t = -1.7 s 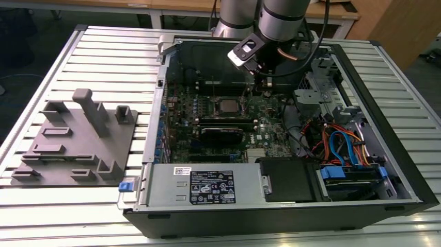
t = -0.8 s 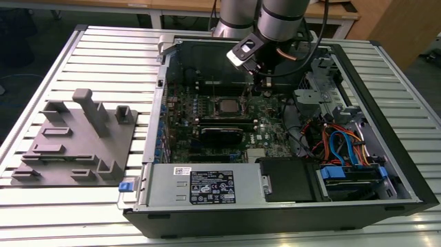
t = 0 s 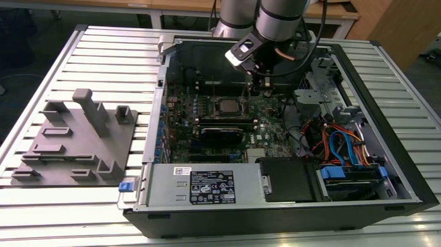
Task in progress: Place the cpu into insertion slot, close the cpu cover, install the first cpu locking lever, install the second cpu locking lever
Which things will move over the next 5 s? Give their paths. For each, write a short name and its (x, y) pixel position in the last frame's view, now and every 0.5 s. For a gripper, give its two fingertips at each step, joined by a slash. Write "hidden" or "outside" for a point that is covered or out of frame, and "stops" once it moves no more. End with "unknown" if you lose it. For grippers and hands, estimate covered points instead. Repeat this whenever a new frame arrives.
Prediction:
gripper: (253, 100)/(253, 100) (253, 100)/(253, 100) (252, 100)/(252, 100) (252, 100)/(252, 100) (252, 100)/(252, 100) (251, 100)/(251, 100) (250, 100)/(250, 100) (250, 100)/(250, 100) (249, 100)/(249, 100) (245, 100)/(245, 100) (241, 101)/(241, 101)

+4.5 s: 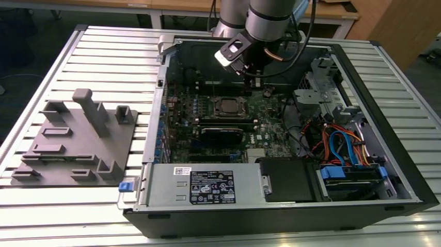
metal CPU socket cover: (238, 97) (236, 98) (234, 99) (231, 101) (229, 103) (229, 104) stops
gripper: (245, 100)/(245, 100) (241, 101)/(241, 101) (237, 102)/(237, 102) (232, 104)/(232, 104) (228, 105)/(228, 105) (226, 105)/(226, 105) (225, 107)/(225, 107) (223, 108)/(223, 108) (221, 109)/(221, 109) stops

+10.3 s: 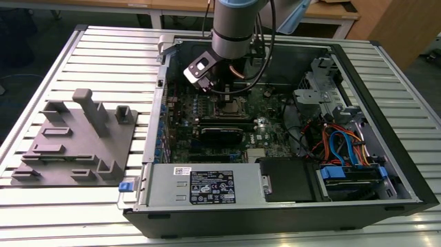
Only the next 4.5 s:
gripper: (220, 111)/(220, 111) (220, 111)/(220, 111) (220, 111)/(220, 111) (221, 110)/(221, 110) (228, 110)/(228, 110) stops

